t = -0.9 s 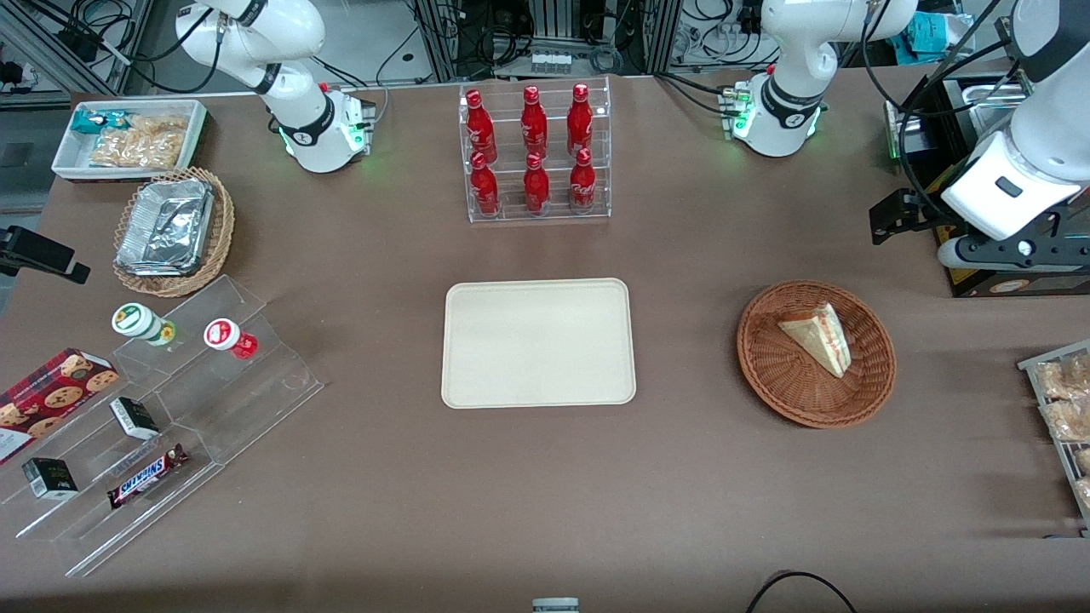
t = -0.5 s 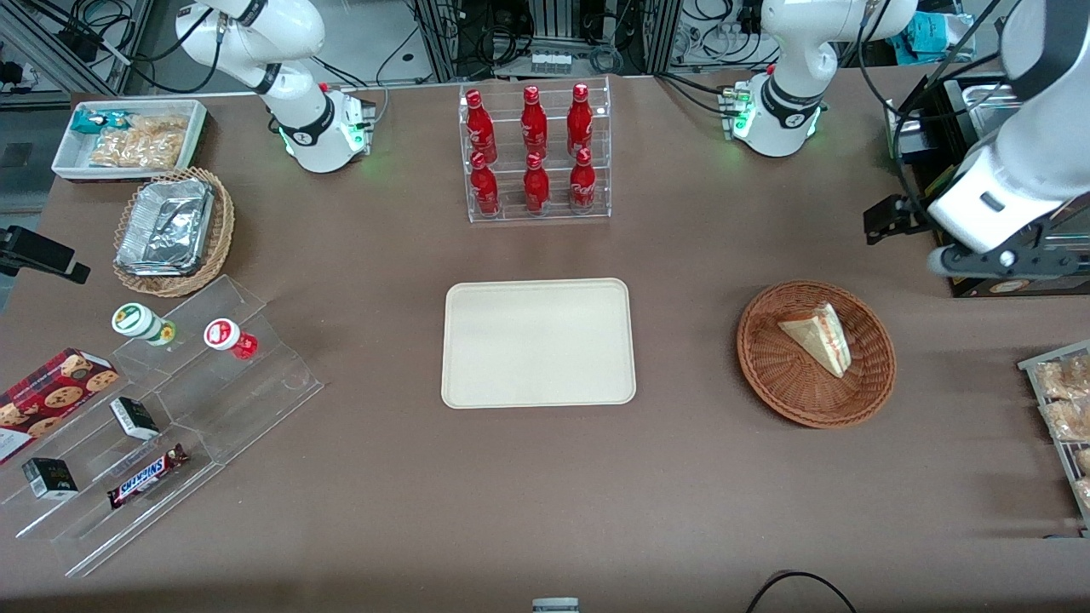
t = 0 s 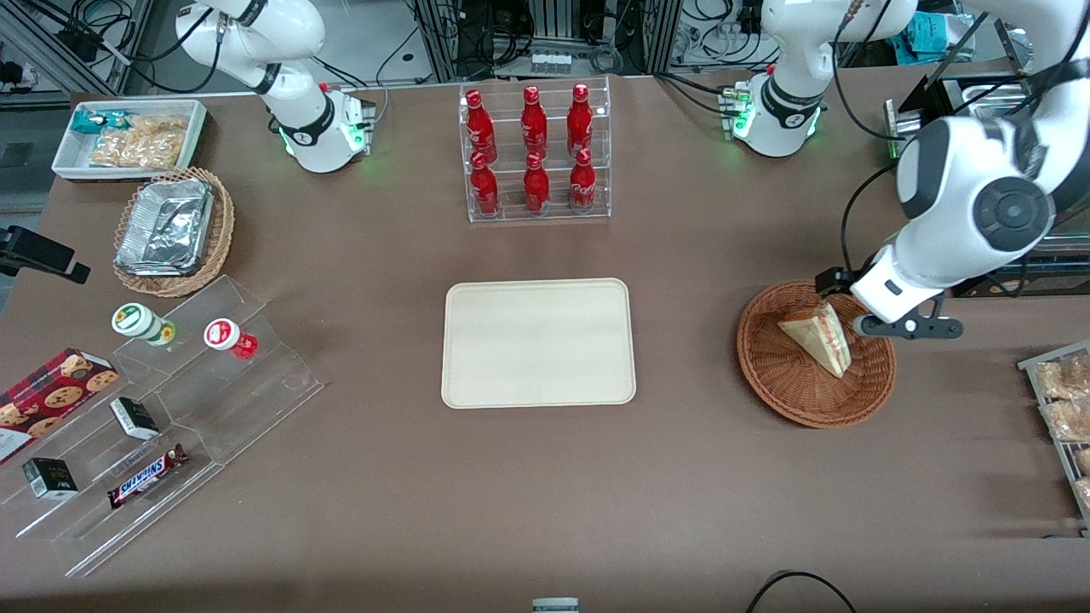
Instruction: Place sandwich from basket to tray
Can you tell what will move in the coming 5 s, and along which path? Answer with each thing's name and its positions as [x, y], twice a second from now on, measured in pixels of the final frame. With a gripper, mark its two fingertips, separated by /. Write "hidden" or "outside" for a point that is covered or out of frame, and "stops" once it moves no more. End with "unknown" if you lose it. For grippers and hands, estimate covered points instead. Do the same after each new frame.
wedge sandwich: [819, 337] [819, 337] [819, 337] [819, 337] [806, 333] [731, 334] [616, 341] [545, 342] [535, 339] stops
gripper: [826, 294]/[882, 296] [821, 318]/[868, 304] [820, 332]/[852, 301] [806, 341]/[828, 310] [817, 321]/[823, 313] [738, 312]/[746, 310] [602, 315]/[610, 314] [542, 323]/[549, 322] [528, 321]/[535, 319] [522, 322]/[543, 318] [527, 316]/[574, 305]

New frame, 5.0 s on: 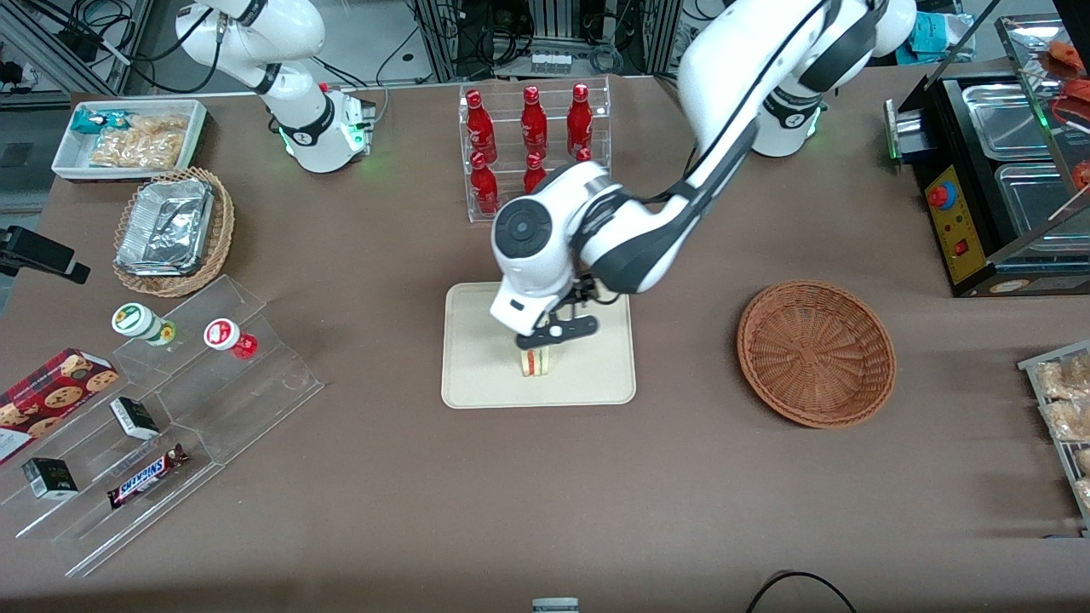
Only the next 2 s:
gripper: [530, 316]/[578, 304] [630, 329]/[681, 314] [741, 280]/[799, 273] [862, 239]/[927, 245] [912, 238]/[982, 242]

